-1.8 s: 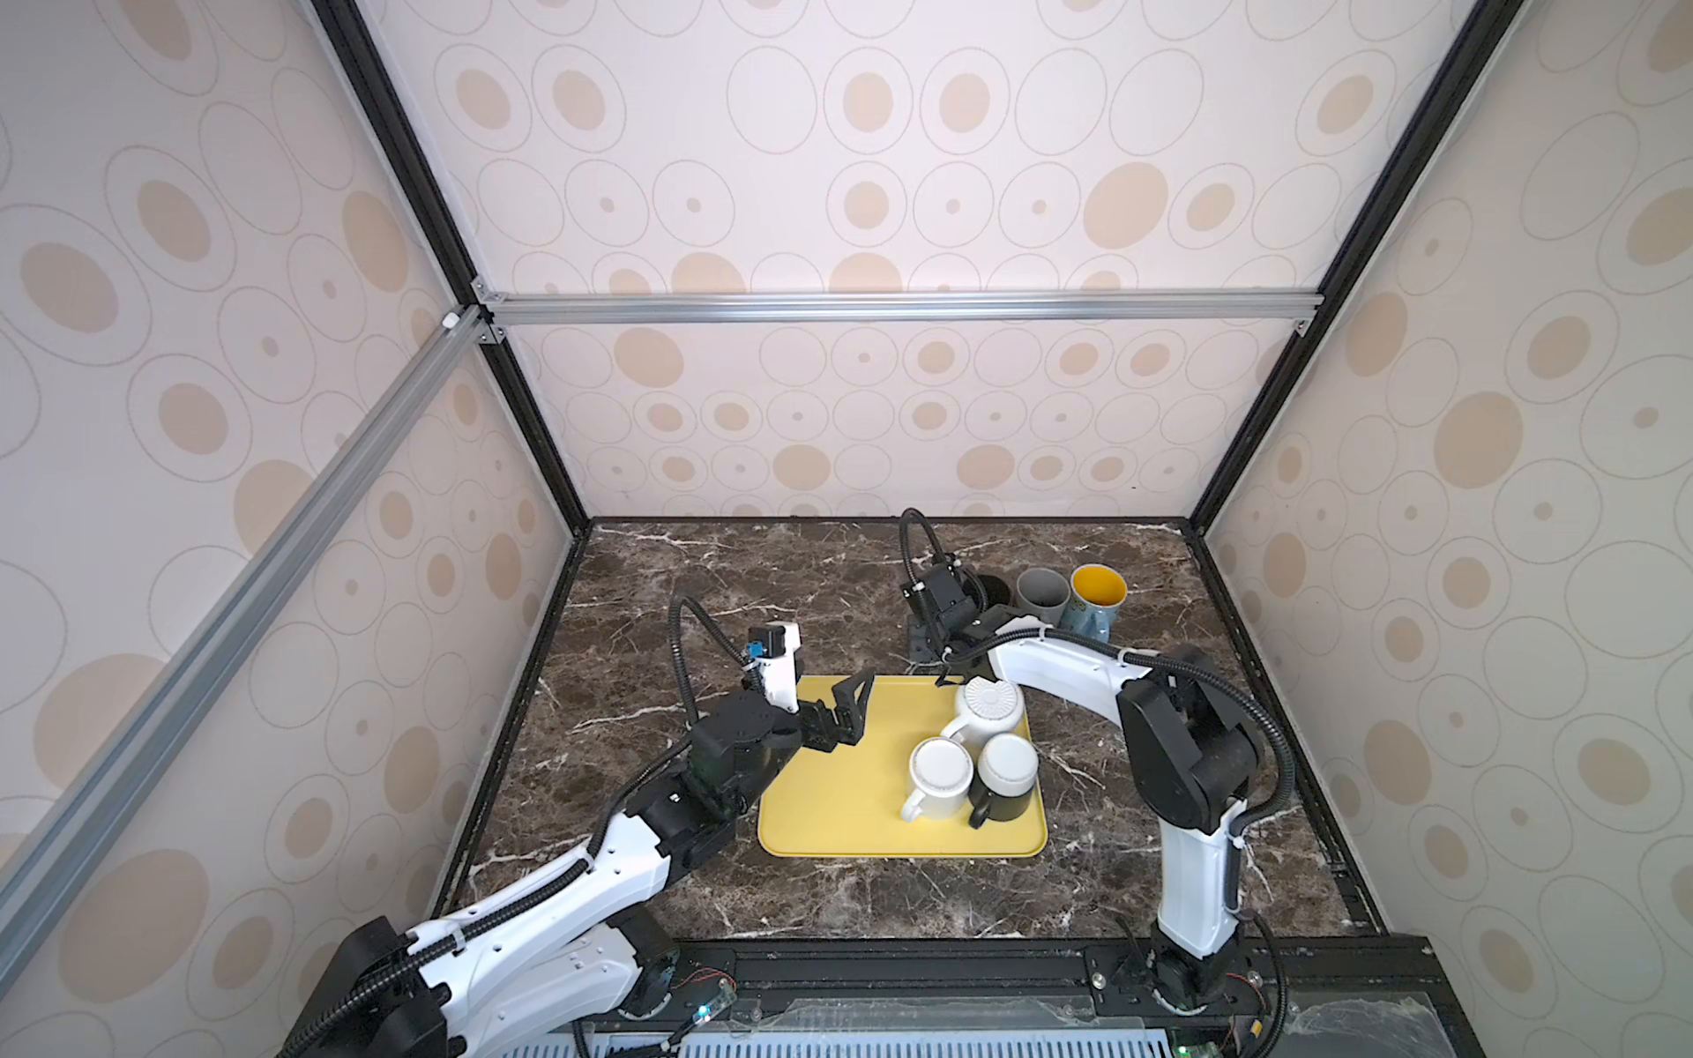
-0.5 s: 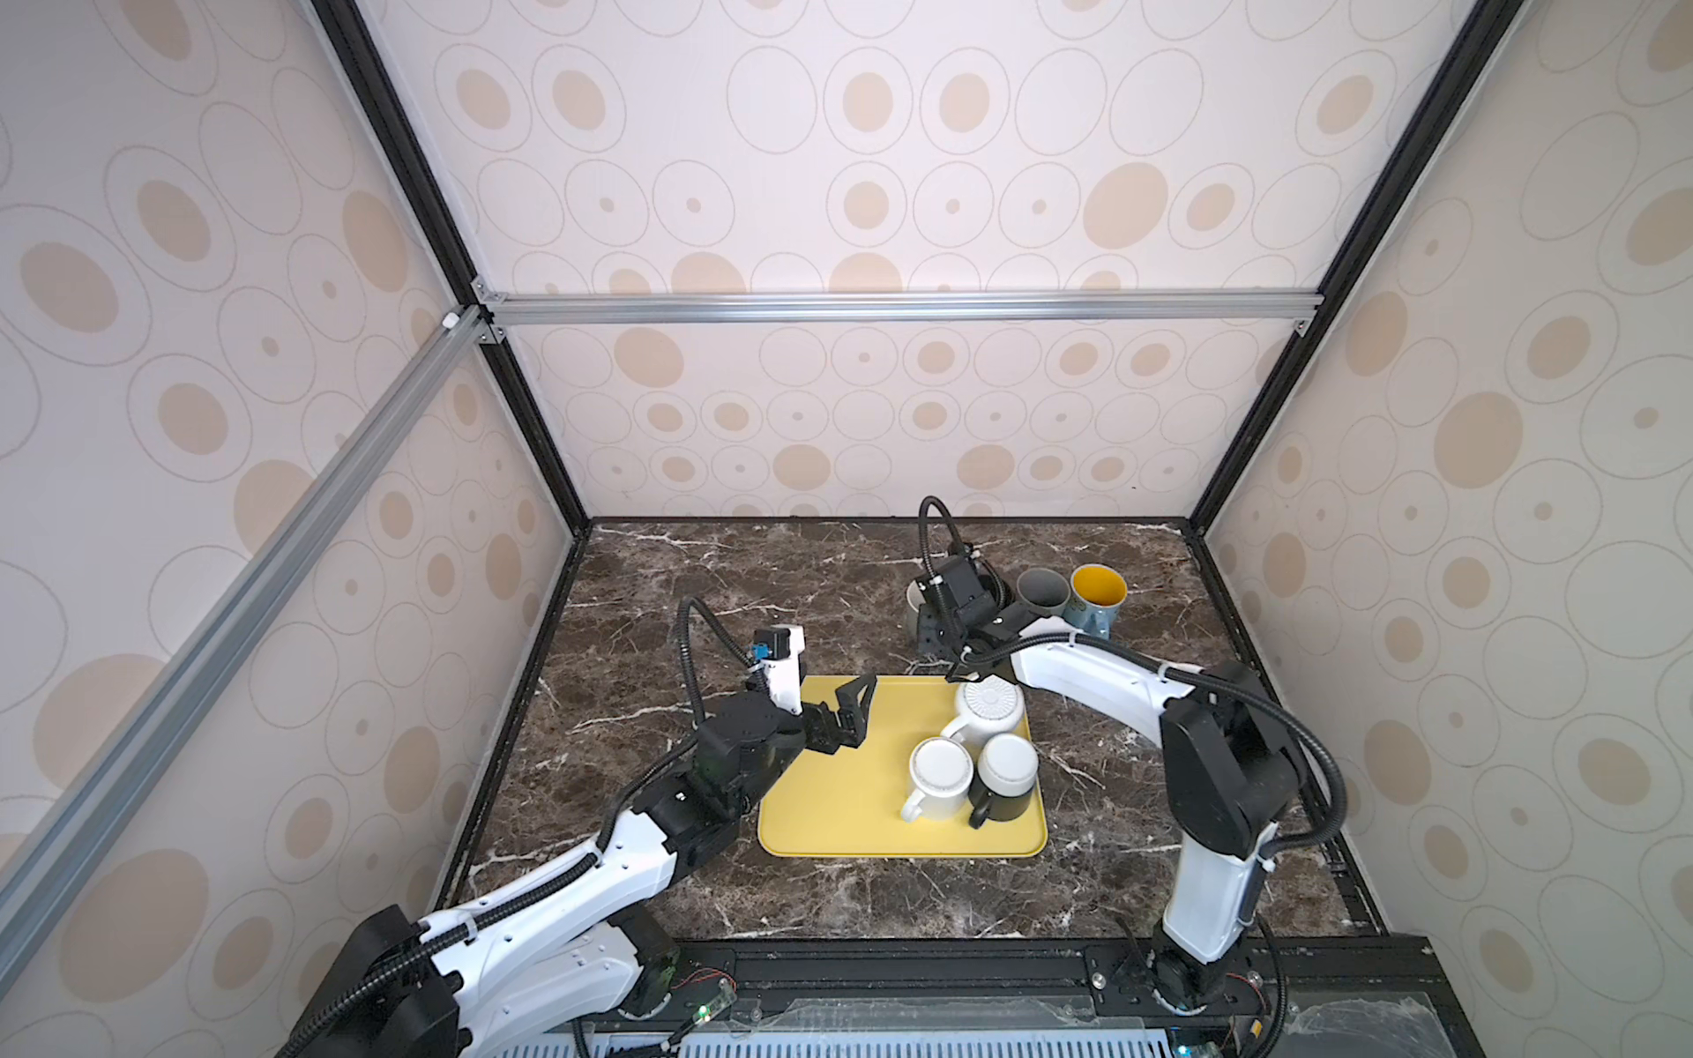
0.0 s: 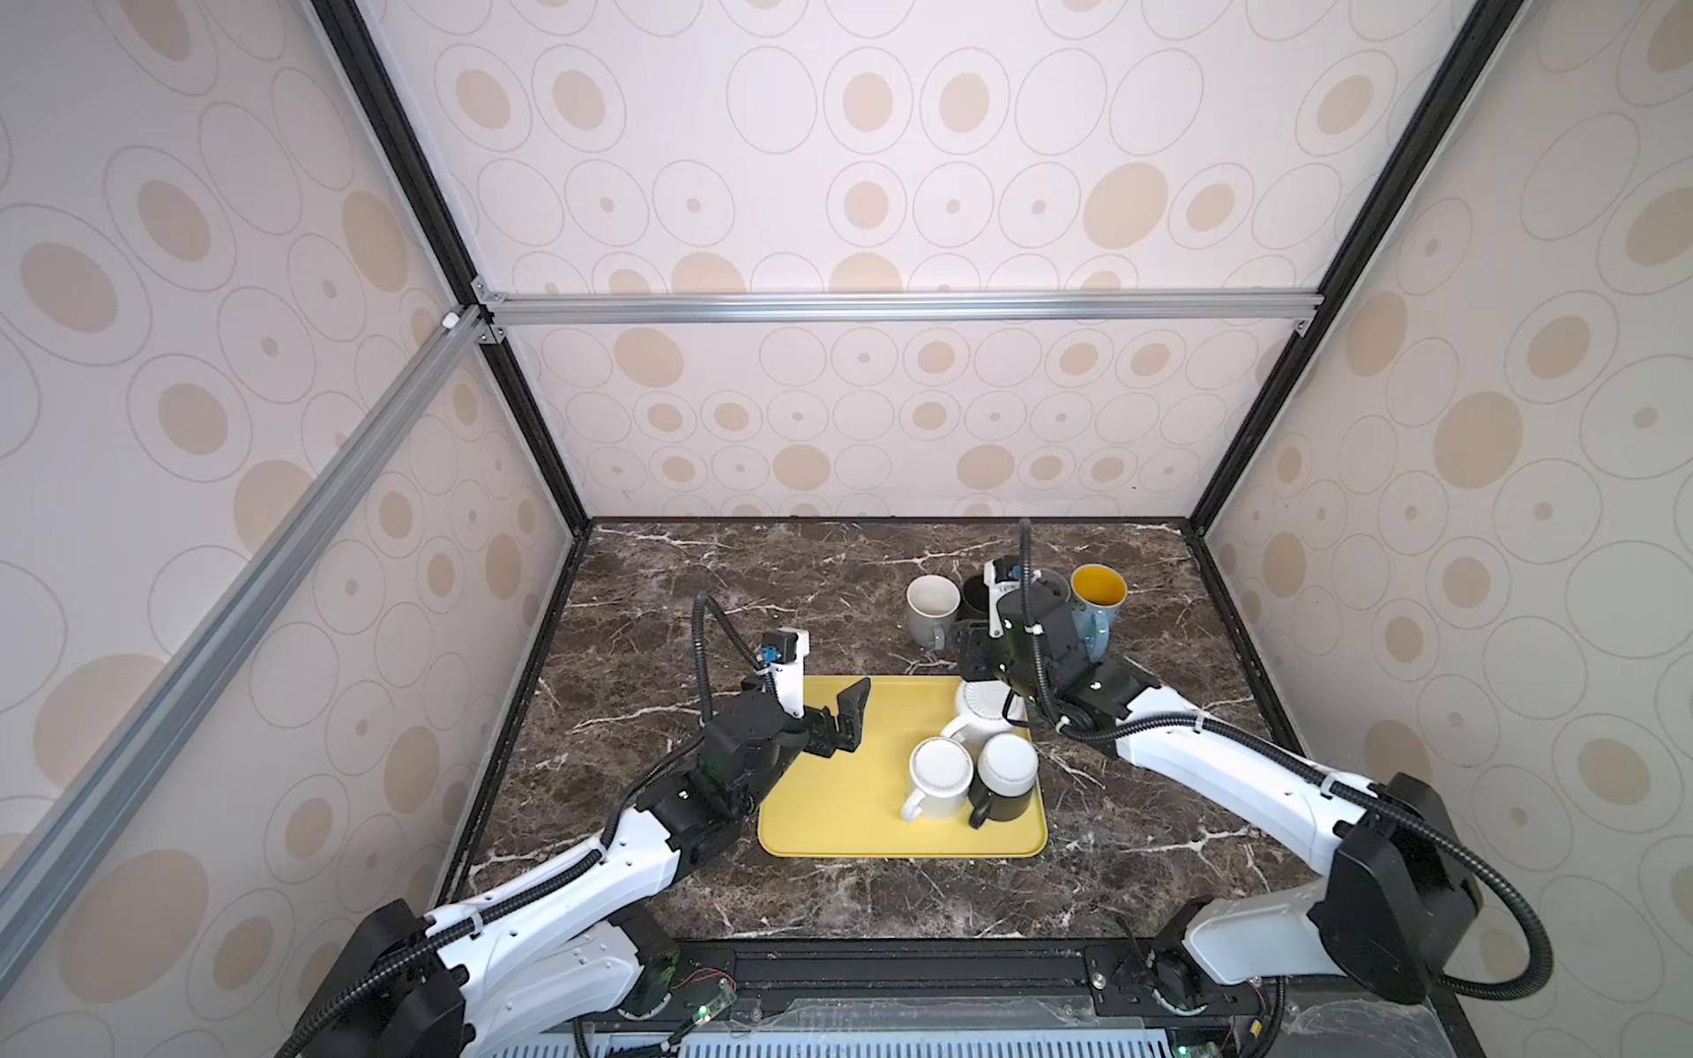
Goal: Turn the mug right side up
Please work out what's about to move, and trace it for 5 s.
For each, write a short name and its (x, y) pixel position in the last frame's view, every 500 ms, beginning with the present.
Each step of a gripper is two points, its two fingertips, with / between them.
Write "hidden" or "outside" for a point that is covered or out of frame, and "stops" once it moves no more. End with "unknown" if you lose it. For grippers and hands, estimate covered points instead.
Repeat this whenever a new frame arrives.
white mug with red interior: (939, 778) (939, 778) (939, 778) (939, 778) (939, 778) (939, 778) (939, 778) (939, 778) (939, 772) (936, 770) (920, 736)
robot's left gripper: (805, 671)/(868, 684) (807, 691)/(870, 709) (857, 733)/(909, 764) (878, 760)/(918, 789) (893, 782)/(925, 808) (915, 790)/(940, 813) (918, 798)/(935, 815) (918, 800)/(931, 812) (915, 798)/(923, 805) (908, 791)/(915, 797) (891, 768)/(899, 774)
robot's right gripper: (953, 628)/(980, 627) (961, 695)/(991, 684) (985, 710)/(1017, 701) (992, 711)/(1024, 704) (992, 721)/(1024, 715) stops

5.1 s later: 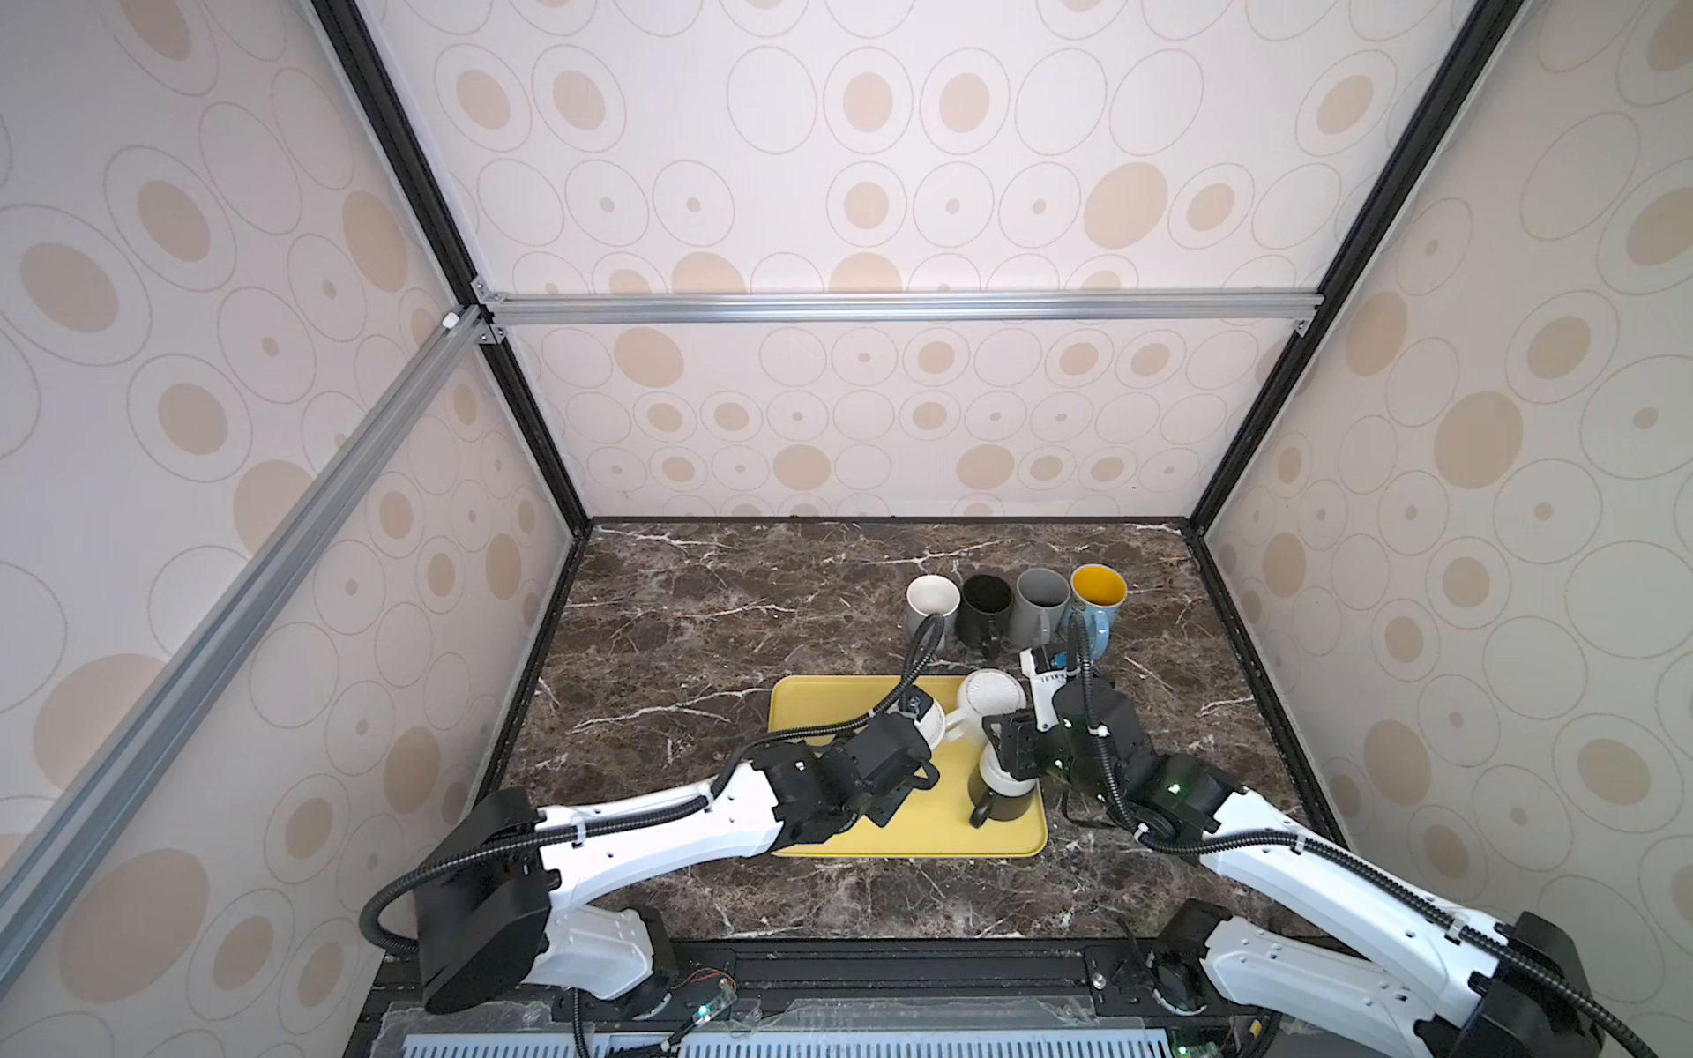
white mug with red interior: (915, 727) (887, 671) (877, 614) (894, 603) (904, 610) stops
robot's left gripper: (885, 757)/(893, 763) (865, 711)/(874, 715) (860, 652)/(869, 656) (880, 645)/(887, 648) (899, 660)/(903, 663) stops
robot's right gripper: (986, 721)/(1016, 715) (984, 720)/(1014, 715) (989, 713)/(1014, 706) (964, 719)/(982, 705) (959, 699)/(971, 690) (955, 682)/(961, 674) (944, 670)/(947, 665) (938, 663)/(937, 659) (931, 660)/(929, 656) stops

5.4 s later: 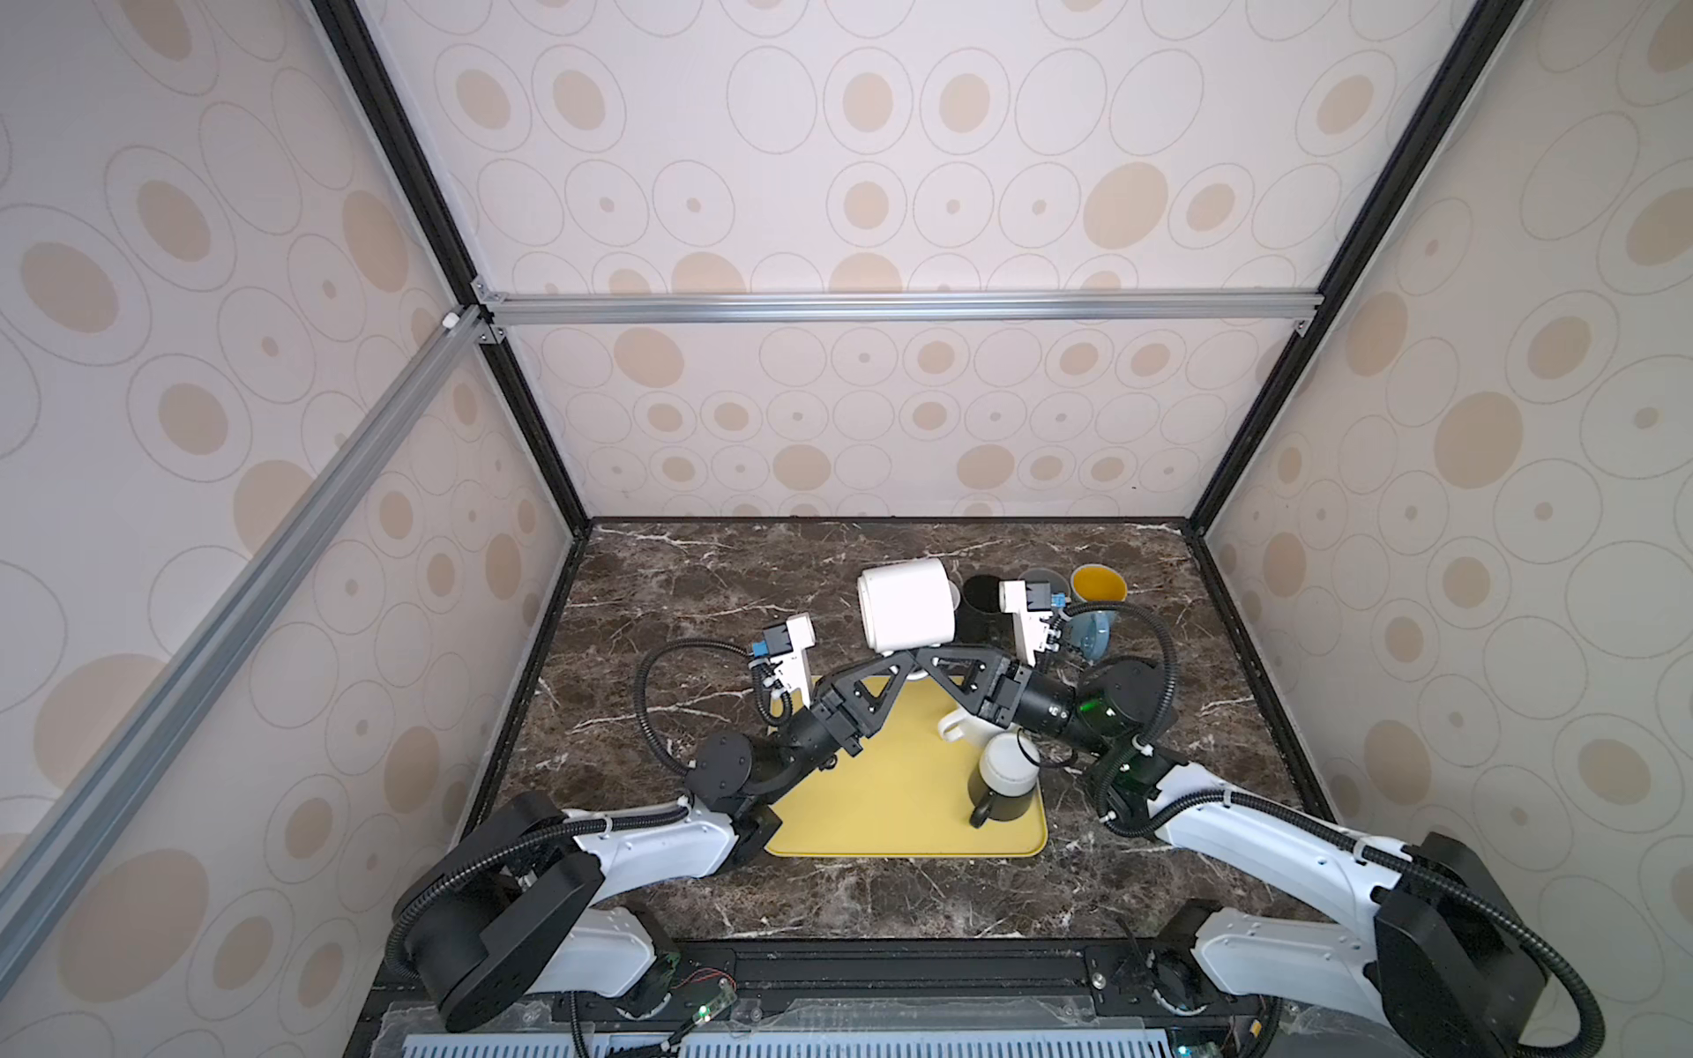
white mug with red interior: (907, 606) (907, 606) (910, 606) (899, 600) (889, 599) (880, 598) (871, 603) (875, 613) stops
robot's left gripper: (912, 661)/(912, 664) (914, 659)/(914, 662) (909, 654)/(917, 674) (825, 662)/(870, 659) (788, 678)/(845, 673) (791, 688)/(847, 684) stops
robot's right gripper: (920, 656)/(918, 654) (919, 655)/(918, 654) (921, 654)/(921, 653) (918, 633)/(921, 633) (896, 629)/(902, 629) (884, 629)/(892, 628) (877, 631)/(884, 630) stops

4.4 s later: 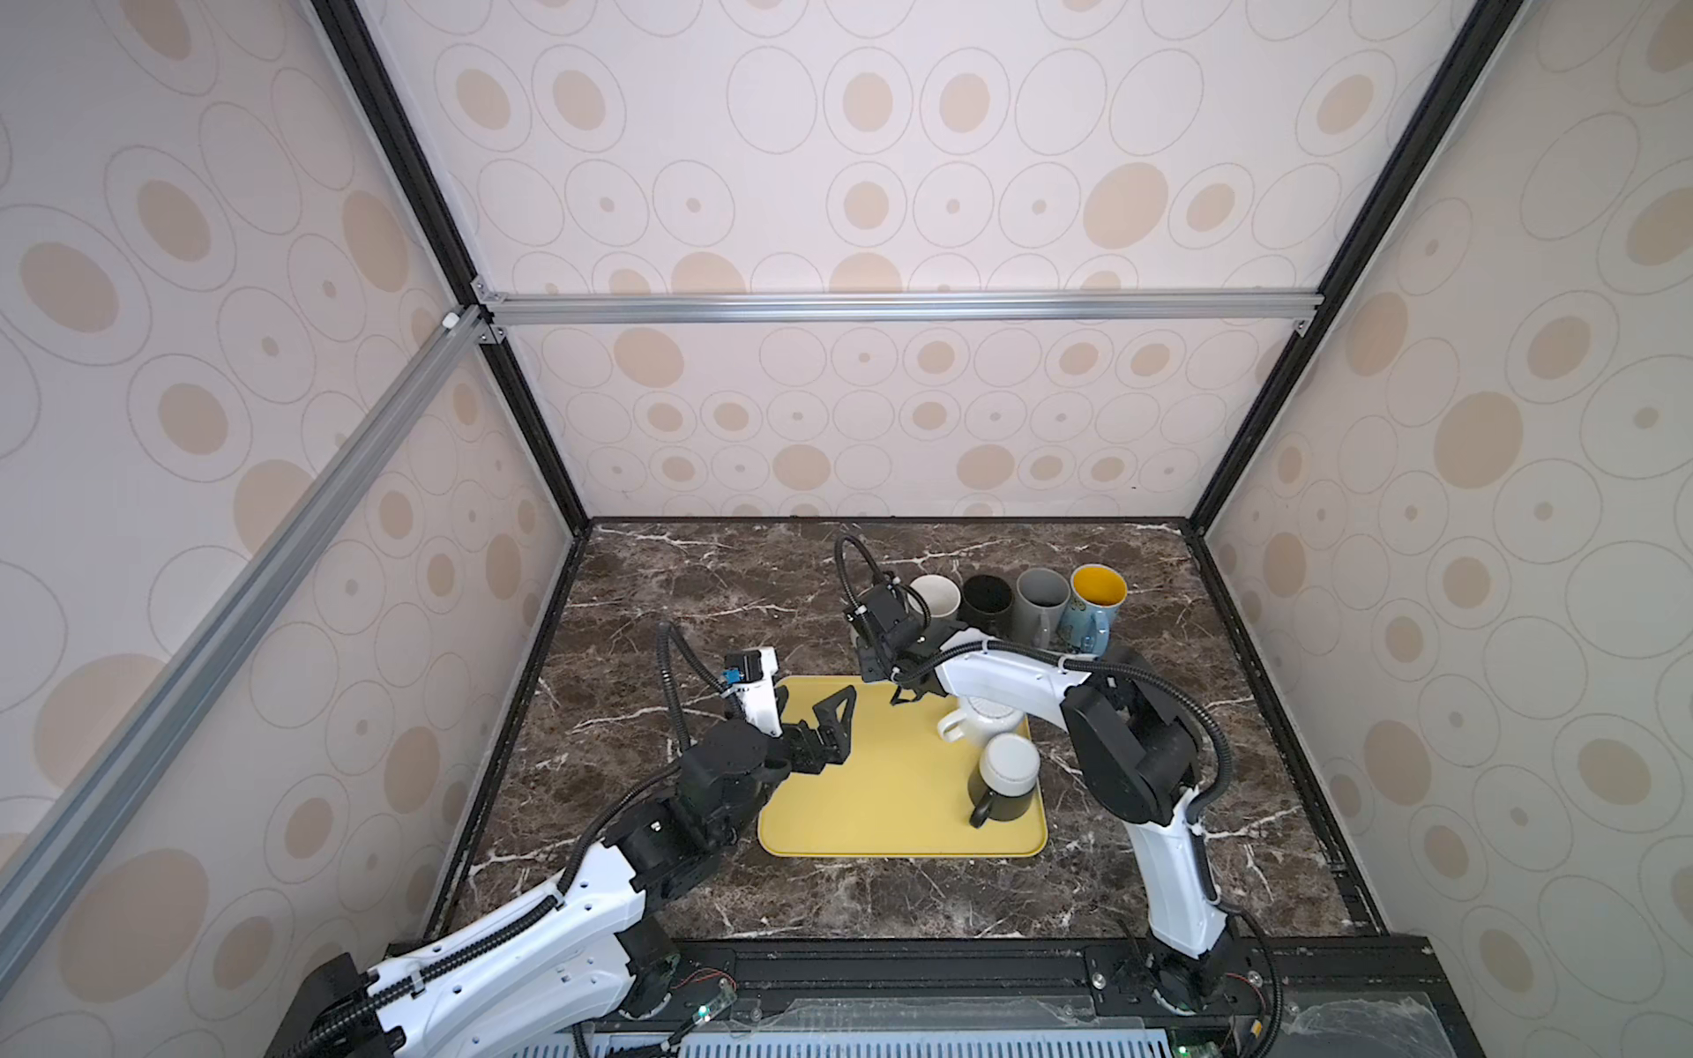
robot's left gripper: (793, 692)/(851, 692) (792, 694)/(850, 693) (790, 692)/(848, 692) (791, 695)/(850, 695) (801, 700)/(863, 704) (823, 701)/(882, 711) (876, 732)/(922, 751) (947, 741)/(984, 765) (964, 772)/(996, 795) (974, 778)/(1002, 800) (978, 789)/(999, 807)
robot's right gripper: (882, 647)/(890, 646) (881, 643)/(889, 642) (868, 639)/(896, 636) (867, 618)/(896, 616) (863, 624)/(893, 619) (890, 659)/(920, 650) (956, 676)/(987, 669) (1002, 689)/(1034, 687) (1027, 691)/(1059, 691) stops

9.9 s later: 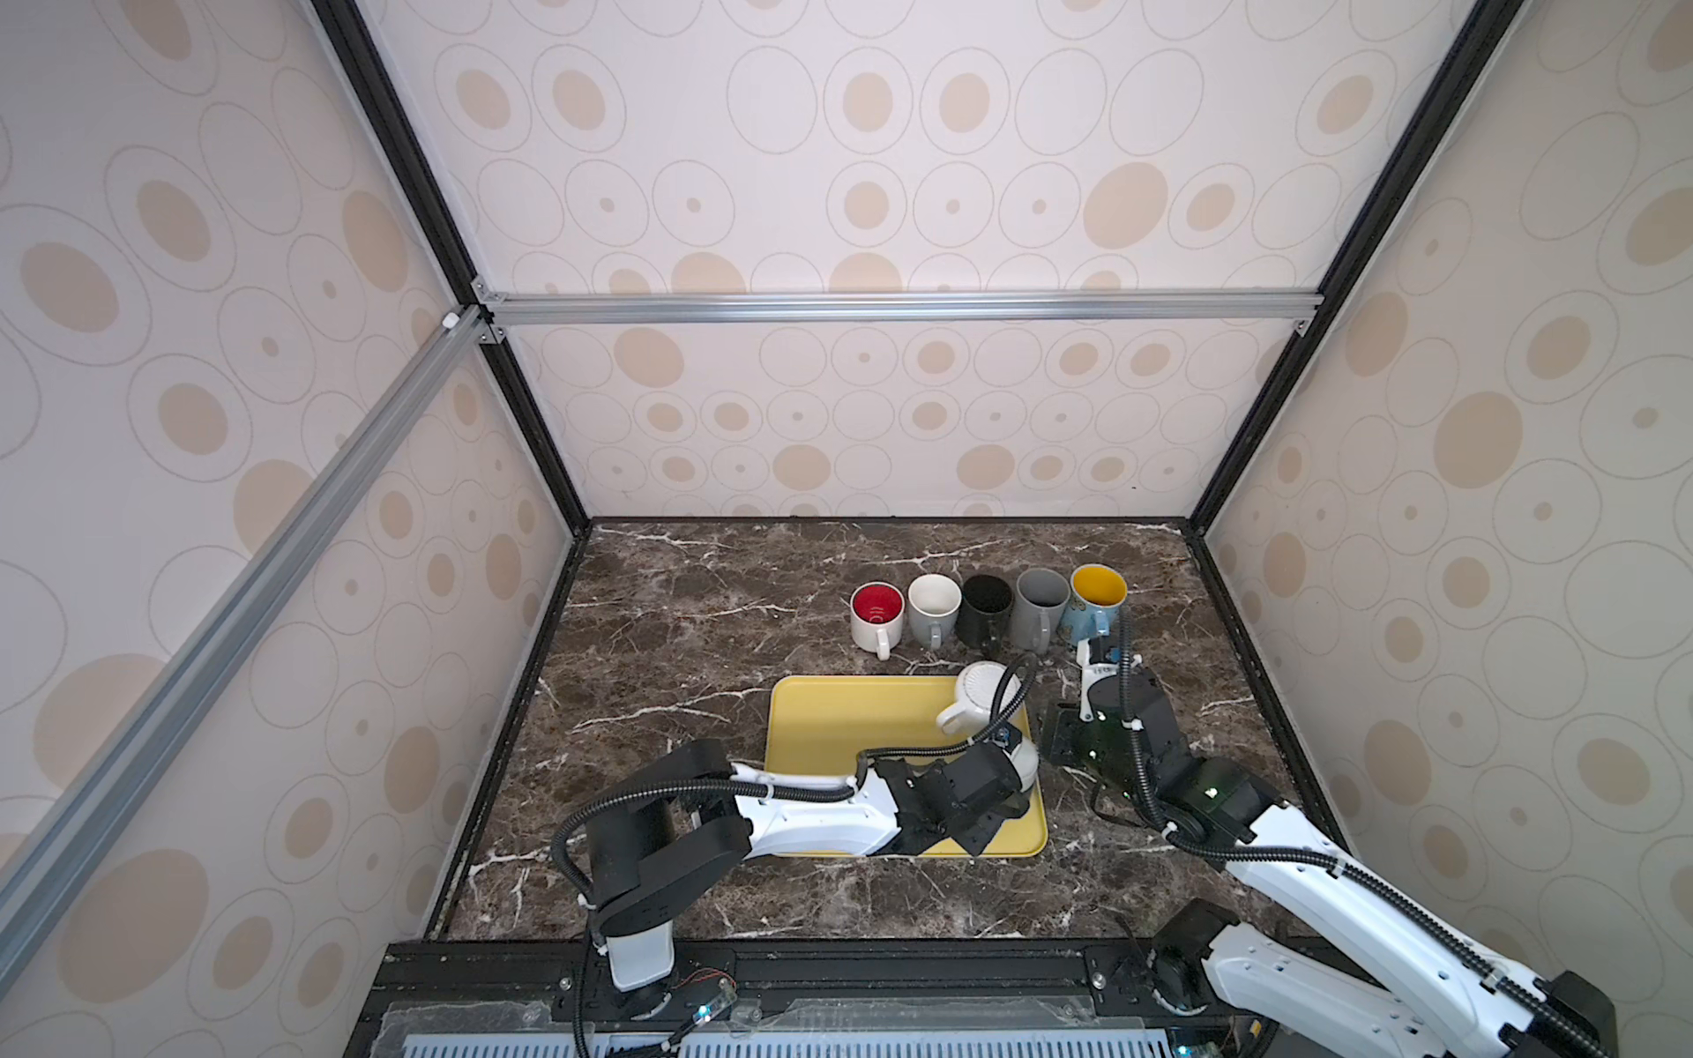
black mug with white base: (1005, 770) (1003, 751) (954, 696) (901, 641) (891, 623) (881, 606) stops
robot's left gripper: (982, 800)/(989, 806) (979, 789)/(987, 795) (931, 728)/(938, 732) (888, 674)/(893, 676) (886, 653)/(888, 655) (893, 652)/(895, 654) (894, 649)/(895, 650) (891, 645)/(891, 646) (891, 644)/(892, 645) (891, 642)/(891, 642) (889, 648)/(909, 654)
robot's right gripper: (1036, 704)/(1067, 706) (1055, 701)/(1087, 704) (1061, 688)/(1091, 688) (1000, 678)/(1012, 676) (954, 658)/(955, 656) (929, 657)/(928, 651) (915, 651)/(912, 648) (909, 641)/(905, 638) stops

